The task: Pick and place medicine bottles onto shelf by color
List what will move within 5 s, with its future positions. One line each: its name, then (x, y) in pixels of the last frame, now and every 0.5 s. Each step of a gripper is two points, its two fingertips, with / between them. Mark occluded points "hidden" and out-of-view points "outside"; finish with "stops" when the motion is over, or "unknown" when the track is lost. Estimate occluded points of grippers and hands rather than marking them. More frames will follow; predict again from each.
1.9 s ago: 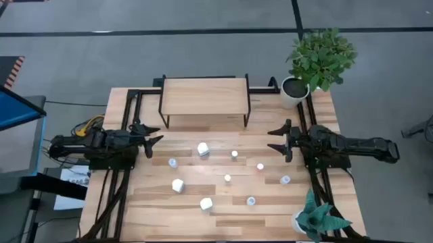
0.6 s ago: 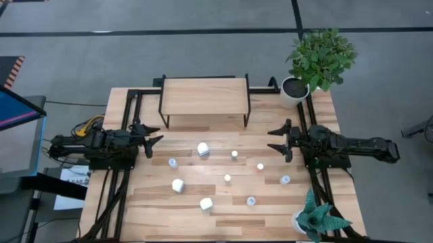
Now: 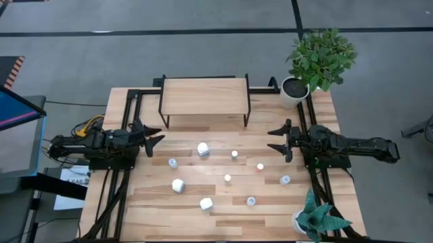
robot's left gripper: (163, 130)/(165, 135) (163, 123)/(165, 127) (167, 127)/(167, 133) (175, 127)/(175, 133) stops
robot's right gripper: (267, 145)/(268, 133) (267, 142)/(268, 130) (269, 133)/(269, 128) (286, 128)/(277, 126) (288, 138)/(291, 136) (292, 167)/(299, 161) (288, 177)/(295, 167) (292, 184)/(298, 173) (292, 186)/(296, 174) (285, 183)/(289, 172) (283, 184)/(287, 173)

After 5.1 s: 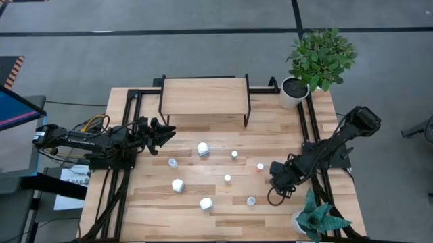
robot's left gripper: (176, 127)/(176, 132) (176, 127)/(176, 132) (177, 129)/(177, 134) (177, 129)/(178, 134) (177, 129)/(178, 134) (177, 129)/(178, 134) (177, 129)/(178, 134) (177, 129)/(178, 134) (178, 131)/(178, 136) (173, 142)/(174, 149) (169, 156)/(169, 163)
robot's right gripper: (283, 184)/(287, 173) (282, 183)/(284, 179) (247, 154)/(249, 150) (220, 108)/(223, 104) (226, 87)/(230, 85) (233, 88)/(238, 86) (232, 90)/(240, 85) (233, 82)/(242, 78) (238, 121)/(243, 112) (247, 141)/(251, 131) (266, 154)/(271, 144)

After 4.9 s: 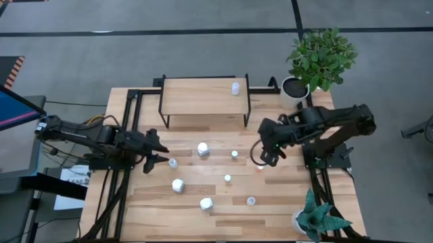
small pale blue bottle: (173, 163) (173, 163) (173, 163) (174, 163) (180, 156) (196, 138) (207, 128) (210, 131) (213, 132) stops
robot's left gripper: (170, 153)/(170, 160) (169, 159)/(169, 168) (169, 158)/(171, 169) (174, 158)/(176, 168) (179, 162)/(180, 166) (197, 125)/(199, 129) (213, 129)/(214, 134) stops
robot's right gripper: (263, 150)/(268, 140) (269, 165)/(274, 156) (268, 168)/(273, 159) (268, 167)/(272, 158) (268, 167)/(272, 158) (264, 160)/(269, 152) (233, 142)/(236, 130) (220, 144)/(223, 127) (214, 141)/(216, 124) stops

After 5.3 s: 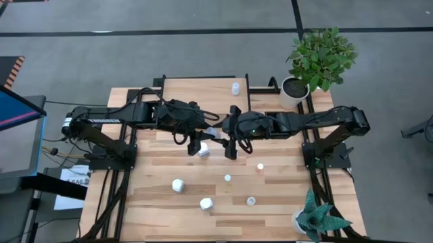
small pale blue bottle: (213, 132) (212, 132) (217, 126) (235, 112) (237, 108) (232, 106) (232, 100) stops
robot's left gripper: (213, 129)/(214, 135) (213, 129)/(214, 135) (208, 115)/(211, 127) (188, 106)/(193, 118) (187, 106)/(191, 119) stops
robot's right gripper: (211, 139)/(213, 126) (213, 136)/(214, 131) (215, 133)/(216, 128) (237, 102)/(242, 100) (236, 109)/(241, 108) (227, 103)/(232, 102) (229, 100)/(234, 99) (227, 101)/(232, 100) (224, 103)/(233, 101) (227, 97)/(237, 95) (231, 107)/(239, 102)

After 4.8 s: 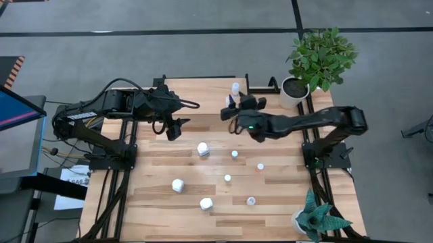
robot's right gripper: (230, 95)/(240, 92) (248, 155)/(251, 149) (257, 202)/(260, 193) (252, 209)/(254, 196) (249, 206)/(252, 194) (250, 207)/(252, 200) (249, 195)/(250, 190) (238, 142)/(240, 136) (241, 105)/(245, 102) (238, 104)/(242, 101) (237, 101)/(241, 98)

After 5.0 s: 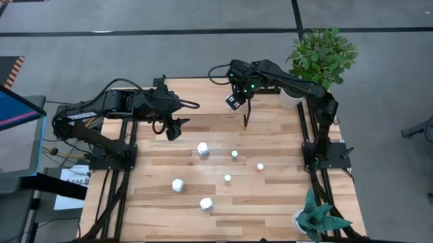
robot's left gripper: (185, 106)/(189, 119) (185, 106)/(189, 119) (185, 106)/(189, 119) (185, 106)/(189, 119) (185, 112)/(189, 124) (183, 112)/(188, 124) (184, 121)/(188, 132) (186, 136)/(191, 146) (190, 142)/(196, 153) (194, 145)/(200, 156) (206, 145)/(211, 157)
robot's right gripper: (237, 101)/(241, 98) (235, 102)/(241, 97) (236, 101)/(242, 96) (242, 98)/(247, 94) (256, 135)/(259, 128) (264, 170)/(266, 164) (257, 174)/(260, 164) (266, 167)/(269, 158) (276, 160)/(278, 151) (281, 159)/(283, 149) (282, 159)/(284, 149)

